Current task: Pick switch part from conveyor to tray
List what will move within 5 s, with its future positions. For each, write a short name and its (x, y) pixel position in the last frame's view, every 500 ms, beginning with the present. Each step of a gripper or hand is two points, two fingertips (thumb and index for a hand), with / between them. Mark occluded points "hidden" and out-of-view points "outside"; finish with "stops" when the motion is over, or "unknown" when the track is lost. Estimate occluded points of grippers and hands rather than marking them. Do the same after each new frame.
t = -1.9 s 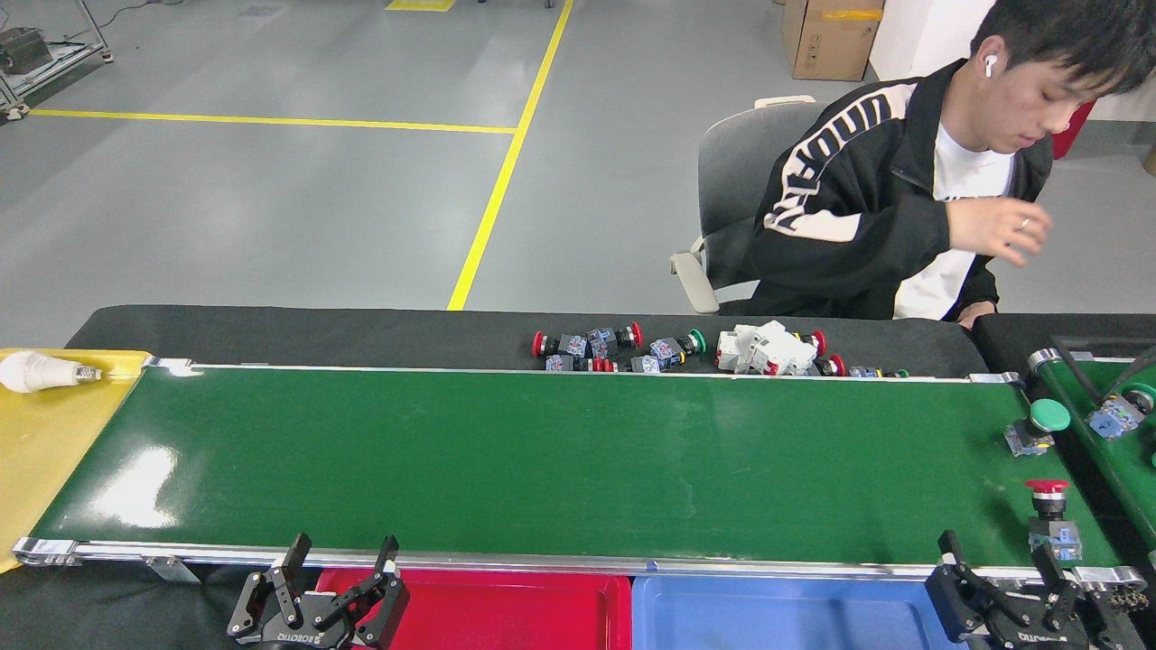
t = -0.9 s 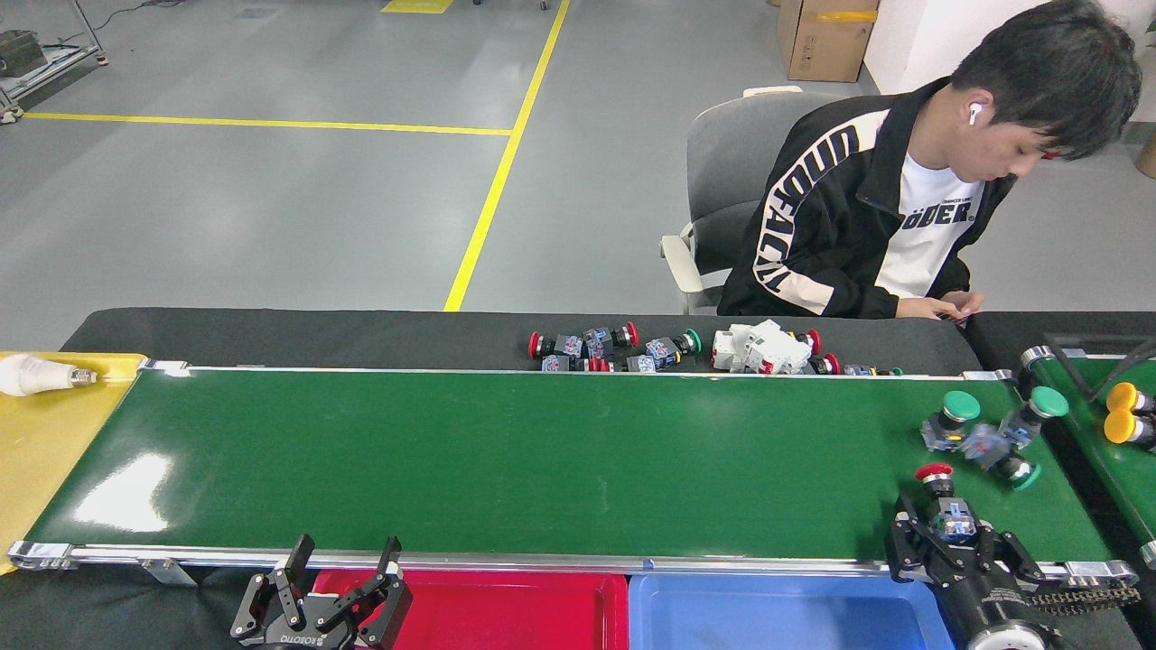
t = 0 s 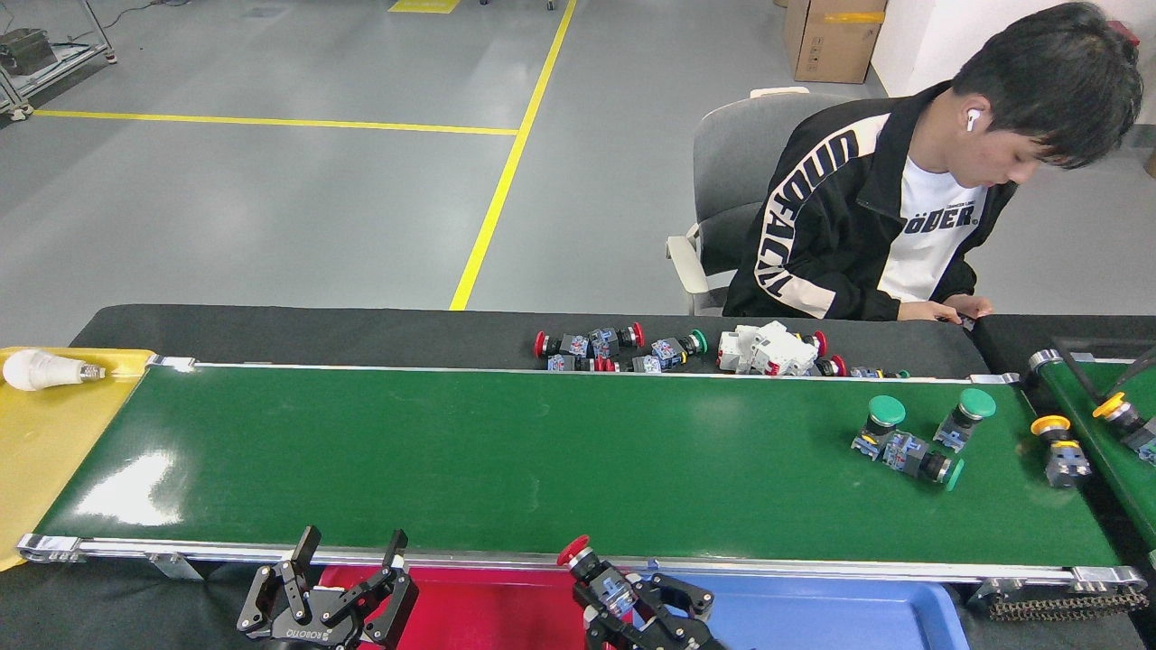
green push-button switch: (923, 460) (884, 459) (838, 456) (798, 455) (750, 450) (686, 446) (646, 439) (585, 569) hidden hidden hidden
green push-button switch: (878, 426) (842, 424) (796, 423) (755, 422) (688, 414) (630, 407) (587, 406) (539, 406) (488, 410) (461, 402) (449, 430)
green push-button switch: (965, 421) (925, 419) (880, 415) (840, 413) (805, 413) (767, 412) (721, 410) (673, 408) (618, 406) (576, 407) (539, 408)
yellow push-button switch: (1060, 451) (994, 448) (950, 445) (910, 444) (875, 444) (837, 443) (792, 440) (741, 437) (686, 433) (644, 433) (606, 434)
yellow push-button switch: (1127, 426) (1118, 435) (1024, 442) (955, 447) (920, 447) (882, 446) (836, 442) (787, 437) (730, 433) (688, 433) (651, 435)
green push-button switch: (880, 376) (879, 376) (875, 374) (875, 375) (878, 376) (878, 376) (872, 373) (856, 368) (836, 361) stops
red push-button switch: (629, 367) (628, 367) (624, 367) (624, 367) (627, 367) (627, 367) (622, 367) (610, 365) (594, 365) stops
red push-button switch: (815, 367) (816, 367) (811, 365) (810, 365) (813, 367) (813, 367) (808, 365) (794, 361) (777, 357) (774, 344) (785, 387)
red push-button switch: (616, 339) (616, 339) (612, 338) (613, 338) (616, 339) (616, 339) (610, 338) (598, 338) (581, 338) stops
red push-button switch: (564, 345) (565, 345) (560, 345) (559, 345) (562, 345) (562, 345) (557, 345) (543, 347) (527, 347) stops
white circuit breaker: (746, 350) (748, 350) (742, 349) (741, 349) (744, 350) (744, 350) (743, 348) (733, 345) (715, 341) stops
white circuit breaker: (782, 348) (784, 348) (778, 347) (777, 347) (780, 348) (782, 350) (788, 336) (829, 316) (829, 334) stops
red push-button switch: (802, 345) (804, 345) (798, 344) (797, 344) (800, 345) (800, 345) (793, 344) (782, 338) (764, 334) (771, 329) (795, 369)
green push-button switch: (681, 348) (683, 348) (677, 347) (676, 347) (679, 348) (679, 348) (673, 347) (661, 345) (643, 345) stops
red push-button switch: (578, 365) (578, 365) (575, 365) (574, 365) (576, 365) (576, 365) (571, 365) (560, 365) (543, 367) stops
hand on the left: (950, 309)/(961, 321) (950, 309)/(961, 321) (938, 306)/(947, 319) (932, 307)/(941, 319) (934, 309)/(943, 320) (848, 317)/(874, 329) (788, 317)/(817, 322) (806, 314)/(833, 303) (812, 308)/(839, 302) (783, 323)/(806, 325) (796, 352)/(820, 362)
hand on the right: (961, 302)/(961, 318) (959, 301)/(962, 318) (949, 299)/(952, 314) (944, 299)/(948, 314) (946, 302)/(950, 316) (937, 309)/(950, 318) (930, 311)/(947, 317) (921, 303)/(939, 316) (901, 298)/(917, 309) stops
robot's left gripper: (321, 532)/(400, 537) (329, 537)/(408, 541) (319, 538)/(399, 541) (311, 539)/(391, 540) (310, 539)/(390, 540) (311, 539)/(391, 540) (348, 506)/(426, 515) (461, 429)/(530, 457) (466, 409)/(530, 430) (455, 382)/(472, 386) (452, 394)/(453, 395)
robot's right gripper: (628, 563)/(571, 606) (712, 499)/(647, 523) (1000, 556)/(918, 548) (928, 541)/(851, 544) (778, 448)/(712, 462) (703, 431)/(658, 444) (652, 427)/(638, 433) (609, 559)/(555, 619) (664, 490)/(606, 533) (891, 506)/(816, 504) (707, 431)/(638, 444)

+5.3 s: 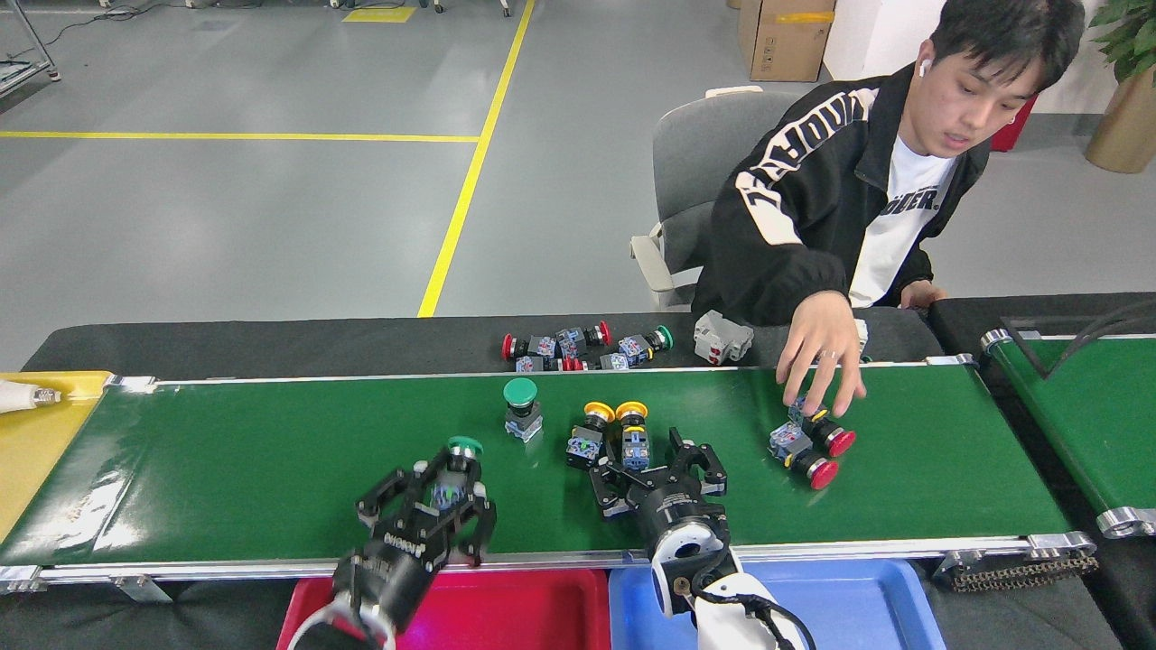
green push-button switch: (455, 475) (419, 612) (408, 614) (410, 613) (398, 617) (400, 616) (408, 612) (412, 610) (413, 610) (406, 613) (398, 615)
green push-button switch: (522, 408) (488, 410) (449, 412) (416, 411) (361, 415) (333, 419) (337, 539) (349, 630) (334, 648) (318, 648) (307, 648)
yellow push-button switch: (589, 435) (555, 435) (514, 437) (482, 437) (438, 434) (415, 424) (390, 422) (358, 422) (319, 422) (273, 426) (228, 433)
yellow push-button switch: (634, 437) (620, 445) (553, 609) (470, 648) hidden (461, 648) (466, 648) (469, 648) (471, 648) hidden hidden
green push-button switch: (836, 359) (853, 358) (847, 338) (823, 417) (762, 457) (728, 455) (711, 454) (706, 490) (580, 591) (510, 621) (497, 619)
red push-button switch: (596, 365) (603, 365) (603, 365) (606, 365) (594, 364) (625, 360) (736, 320) (841, 425) (836, 482) (787, 478) (741, 475)
red push-button switch: (802, 455) (770, 458) (731, 460) (696, 460) (643, 460) (609, 460) (581, 460) (546, 463) (504, 464) (456, 465) (412, 468)
red push-button switch: (583, 338) (590, 338) (591, 338) (594, 338) (584, 341) (620, 342) (726, 305) (814, 389) (806, 435) (759, 433) (714, 432)
red push-button switch: (529, 347) (536, 347) (536, 347) (539, 347) (524, 348) (526, 347) (536, 345) (540, 345) (562, 346) (615, 348) (745, 333)
white circuit breaker: (835, 334) (841, 336) (835, 317) (847, 383) (779, 408) (747, 410) (718, 406) (686, 407) (647, 408) (601, 408) (559, 408)
red push-button switch: (822, 426) (791, 426) (754, 428) (721, 428) (669, 426) (637, 427) (611, 428) (578, 429) (539, 430) (492, 431) (448, 434)
green push-button switch: (645, 343) (652, 345) (652, 345) (655, 345) (641, 345) (658, 347) (769, 304) (860, 381) (853, 426) (805, 424) (759, 421)
red push-button switch: (546, 365) (552, 365) (553, 365) (555, 365) (540, 367) (540, 367) (550, 365) (555, 365) (566, 365) (637, 363) (783, 334)
hand on the left: (836, 379)/(863, 394) (848, 345)/(886, 353) (837, 329)/(880, 333) (802, 376)/(852, 402) (652, 316)/(597, 347) (681, 335)/(637, 363) (766, 303)/(774, 320) (816, 321)/(843, 338) (685, 358)/(662, 361) (663, 359)/(633, 365) (769, 332)/(773, 342)
hand on the right: (907, 296)/(923, 307) (912, 300)/(930, 309) (912, 298)/(928, 309) (913, 302)/(929, 312) (887, 302)/(905, 309) (884, 302)/(901, 309) (897, 303)/(914, 311) (909, 303)/(927, 314) (907, 305)/(924, 314) (898, 303)/(914, 310) (890, 298)/(907, 308)
robot's left gripper: (466, 466)/(469, 467) (381, 581)/(453, 623) (200, 612)/(287, 606) (286, 493)/(366, 496) (329, 417)/(394, 418) (351, 416)/(353, 417) (345, 483)/(349, 483) (350, 617)/(419, 648) (212, 601)/(300, 600) (237, 449)/(316, 447) (193, 427)/(254, 423)
robot's right gripper: (652, 436)/(622, 442) (625, 437)/(614, 441) (602, 569)/(542, 631) (774, 465)/(707, 487) (884, 516)/(810, 519) (760, 454)/(689, 456) (715, 446)/(696, 447) (710, 466)/(699, 468) (626, 556)/(565, 606) (707, 493)/(644, 525) (917, 501)/(839, 495)

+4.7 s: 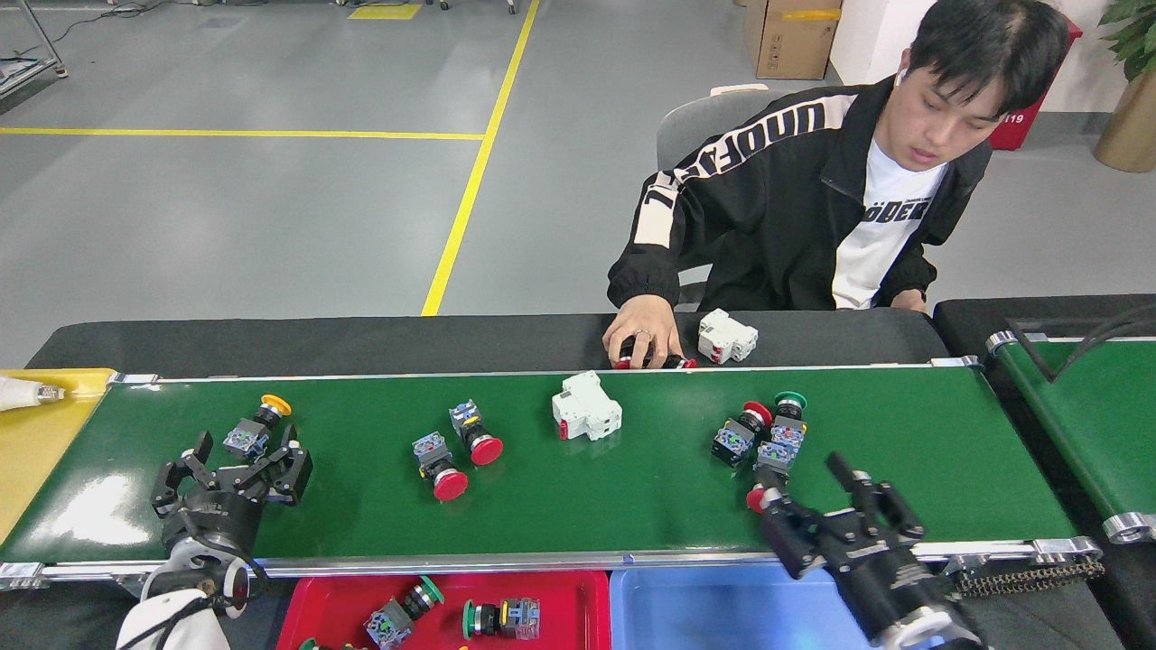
green push-button switch: (403, 614) (396, 616) (406, 610) (414, 607) (416, 608) (417, 607) (411, 609) (411, 608) (419, 603) stops
green push-button switch: (314, 648) (303, 648) hidden hidden (349, 648) (347, 647) (340, 648) (340, 647) hidden hidden (358, 646)
yellow push-button switch: (257, 428) (217, 437) (303, 504) (408, 587) (445, 637) (448, 643) (443, 644) (444, 643) (453, 640) stops
green push-button switch: (502, 619) (495, 619) (503, 617) (509, 616) (514, 613) (513, 611) (507, 605) (506, 601) (513, 598) stops
red push-button switch: (769, 477) (727, 475) (702, 469) (683, 463) (593, 583) (547, 640) (542, 637) (544, 633) (550, 631) stops
red push-button switch: (439, 466) (398, 469) (367, 465) (336, 462) (299, 462) (268, 461) (221, 460) (205, 453) (333, 559) (372, 612) (319, 617)
red push-button switch: (742, 432) (700, 432) (671, 433) (641, 433) (606, 435) (575, 435) (529, 435) (491, 434) (462, 431) (428, 430) (390, 431)
red push-button switch: (636, 348) (796, 327) (785, 390) (769, 439) (736, 442) (703, 441) (658, 439) (618, 439) (588, 438) (555, 437) (518, 438)
white circuit breaker: (726, 336) (720, 337) (849, 370) (927, 409) (887, 422) (855, 421) (808, 417) (769, 417) (737, 415) (706, 411) (742, 514)
white circuit breaker: (585, 408) (547, 408) (518, 407) (489, 406) (456, 408) (425, 407) (381, 409) (344, 409) (318, 405) (288, 400) (253, 399)
red push-button switch: (475, 432) (435, 435) (406, 432) (377, 430) (342, 428) (311, 428) (263, 416) (236, 407) (217, 399) (188, 393) (155, 392)
green push-button switch: (788, 422) (745, 421) (718, 417) (692, 411) (660, 413) (629, 413) (584, 413) (546, 411) (519, 410) (487, 409) (452, 410)
red push-button switch: (668, 363) (838, 321) (831, 382) (819, 429) (786, 433) (754, 432) (707, 430) (668, 428) (639, 428) (605, 428) (569, 429)
hand on the left: (679, 356)/(656, 367) (813, 322)/(831, 331) (879, 349)/(899, 359) (936, 331)/(958, 346) (928, 303)/(941, 316) (923, 303)/(934, 314) (910, 301)/(921, 310) (912, 301)/(923, 311) (936, 310)/(950, 321) (945, 312)/(960, 324) (955, 315)/(971, 328)
hand on the right: (894, 302)/(910, 309) (889, 296)/(905, 307) (906, 298)/(922, 311) outside (934, 298)/(945, 312) (932, 298)/(945, 312) (919, 295)/(933, 309) (918, 296)/(931, 311) (930, 300)/(946, 316) (942, 303)/(957, 319) (945, 303)/(962, 318)
robot's left gripper: (216, 436)/(293, 432) (212, 421)/(229, 421) (262, 444)/(267, 444) (417, 584)/(451, 611) (289, 584)/(370, 598) (216, 525)/(303, 520) (186, 455)/(252, 449) (208, 434)/(213, 433) (359, 553)/(370, 558) (391, 588)/(459, 634) (271, 611)/(350, 624)
robot's right gripper: (831, 462)/(766, 475) (846, 485)/(770, 483) (726, 477)/(660, 477) (689, 448)/(676, 448) (638, 573)/(577, 605) (686, 516)/(614, 544) (914, 550)/(830, 545) (829, 443)/(754, 448) (781, 430)/(712, 435) (708, 405)/(681, 408) (742, 496)/(712, 509)

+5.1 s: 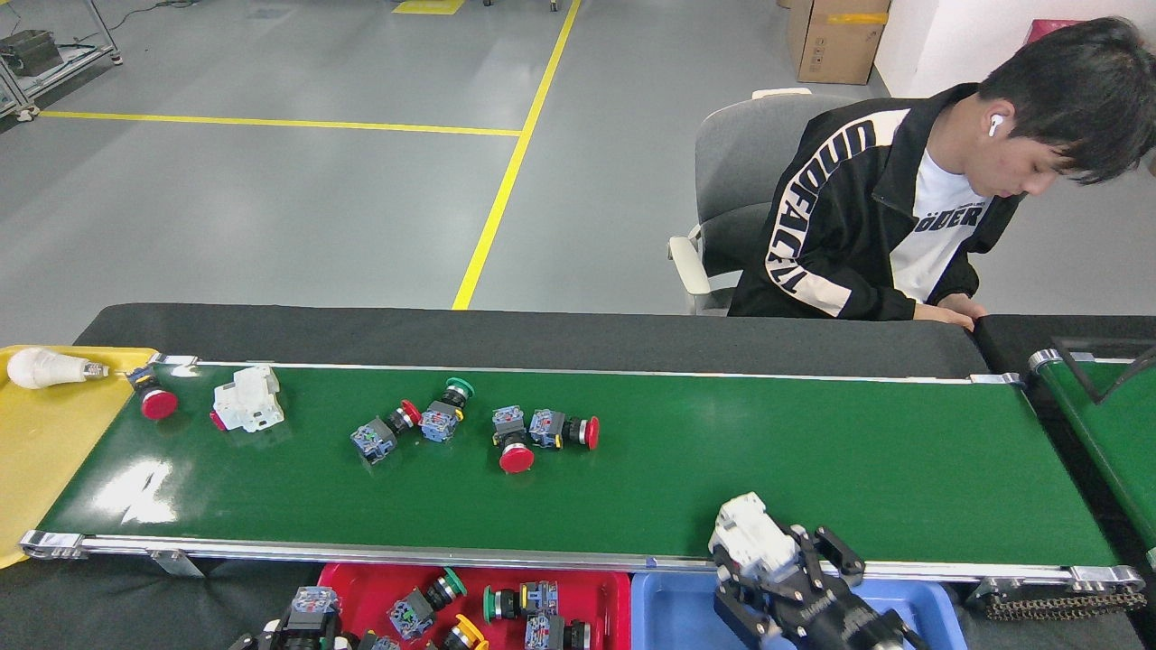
green push-button switch: (426, 603) (418, 610) (416, 614) (415, 614) (410, 614) (410, 614) (416, 612) (419, 612) (417, 613) (398, 621) (366, 637)
green push-button switch: (358, 646) (342, 648) (340, 648) (338, 648) (333, 648) (332, 648) hidden hidden (341, 648) hidden hidden
yellow push-button switch: (459, 641) (447, 646) (444, 646) (444, 646) (437, 646) (437, 646) (444, 646) (452, 648) (450, 648) (434, 648) hidden
green push-button switch: (520, 601) (508, 606) (506, 607) (506, 607) (499, 605) (499, 605) (506, 605) (508, 605) (506, 605) (489, 609) (455, 619)
red push-button switch: (558, 634) (548, 637) (546, 637) (546, 637) (539, 636) (538, 636) (545, 636) (547, 636) (545, 636) (528, 638) (498, 643)
red push-button switch: (311, 619) (377, 604) (362, 608) (359, 607) (353, 608) (352, 608) (359, 606) (361, 605) (361, 606) (341, 617) (303, 636)
red push-button switch: (385, 432) (328, 438) (287, 441) (251, 441) (219, 437) (219, 430) (363, 580) (416, 630) (418, 629) (409, 636) (382, 641)
red push-button switch: (513, 439) (457, 442) (415, 444) (379, 444) (333, 446) (296, 446) (263, 445) (229, 444) (187, 446) (117, 462) (84, 463)
white circuit breaker: (753, 538) (897, 613) (851, 638) (845, 639) (837, 639) (836, 639) (843, 641) (845, 641) (844, 640) (829, 631) (799, 619)
white circuit breaker: (247, 399) (188, 411) (148, 410) (116, 413) (66, 424) (41, 435) (51, 428) (54, 426) (51, 429) (22, 450) hidden
red push-button switch: (150, 392) (73, 428) (41, 451) (40, 451) (30, 458) (5, 464) (5, 463) (5, 462) (5, 462) hidden hidden
green push-button switch: (446, 410) (391, 415) (352, 417) (316, 417) (282, 409) (268, 401) (239, 404) (208, 404) (167, 405) (100, 423) (24, 465)
red push-button switch: (564, 430) (511, 433) (469, 433) (434, 433) (387, 435) (352, 435) (320, 432) (287, 432) (247, 433) (183, 448) hidden
hand on the left: (957, 316)/(974, 329) (927, 301)/(938, 313) (927, 303)/(941, 314) (928, 305)/(945, 318) (920, 303)/(934, 314) (919, 303)/(934, 314) (934, 308)/(948, 318) (937, 309)/(952, 320) (934, 308)/(950, 320) (902, 298)/(918, 310) (839, 285)/(854, 292)
hand on the right: (945, 303)/(963, 318) (928, 295)/(942, 309) (921, 293)/(939, 307) (916, 294)/(936, 309) (906, 291)/(925, 304) (905, 291)/(925, 303) (918, 295)/(938, 308) (921, 296)/(941, 309) (919, 295)/(939, 309) (889, 287)/(909, 300) (832, 274)/(852, 286)
robot's left gripper: (294, 607)/(353, 618) (312, 602)/(385, 640) (198, 616)/(286, 620) (196, 459)/(279, 460) (196, 435)/(259, 435) (228, 424)/(230, 424) (330, 560)/(336, 562) (378, 605)/outside (191, 577)/(277, 579) (169, 466)/(247, 459) (93, 464)/(115, 459)
robot's right gripper: (758, 530)/(728, 545) (926, 605)/(866, 644) (920, 568)/(859, 598) (940, 507)/(861, 506) (909, 553)/(828, 555) (903, 551)/(822, 555) (901, 551)/(820, 556) (902, 553)/(821, 558) (902, 553)/(821, 558) (939, 563)/(855, 563) (948, 568)/(867, 569)

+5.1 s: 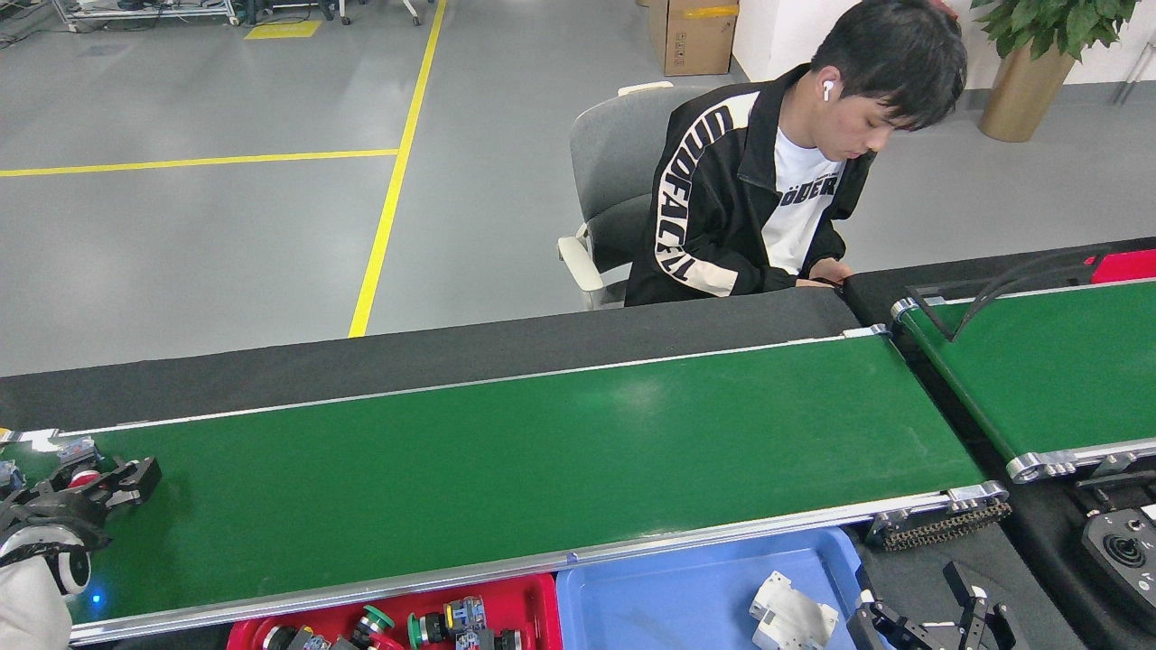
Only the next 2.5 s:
green push-button switch: (358, 641) (366, 638) (423, 609) (433, 607) (425, 610) (435, 607)
green push-button switch: (446, 621) (456, 619) (513, 602) (522, 599) (519, 596) (529, 594)
red push-button switch: (489, 645) (498, 643) (551, 636) (560, 634) (555, 635) (565, 634)
red push-button switch: (293, 641) (305, 636) (365, 608) (373, 601) (369, 605) (377, 600)
red push-button switch: (374, 643) (384, 641) (427, 625) (424, 618) (421, 626) (433, 621)
red push-button switch: (80, 462) (112, 460) (368, 567) (488, 631) (498, 637) (507, 636)
white circuit breaker: (791, 616) (801, 619) (854, 640) (865, 644) (857, 641) (867, 646)
green push-button switch: (5, 477) (4, 446) (107, 386) (127, 376) (109, 384) (127, 376)
hand on the left: (822, 282)/(836, 287) (841, 280)/(857, 290) (934, 306)/(949, 319) (949, 315)/(965, 326) (914, 307)/(927, 315) (863, 316)/(876, 321)
hand on the right: (816, 271)/(836, 282) (830, 269)/(850, 282) (927, 297)/(947, 313) (942, 303)/(963, 321) (928, 298)/(942, 318) (928, 308)/(936, 320)
robot's left gripper: (93, 465)/(96, 464) (123, 457)/(126, 456) (386, 557)/(396, 566) (401, 560)/(461, 621) (268, 549)/(346, 564) (281, 566)/(362, 574)
robot's right gripper: (950, 568)/(869, 569) (949, 566)/(869, 568) (979, 565)/(895, 563) (983, 562)/(899, 559) (987, 547)/(902, 545) (1072, 594)/(977, 573)

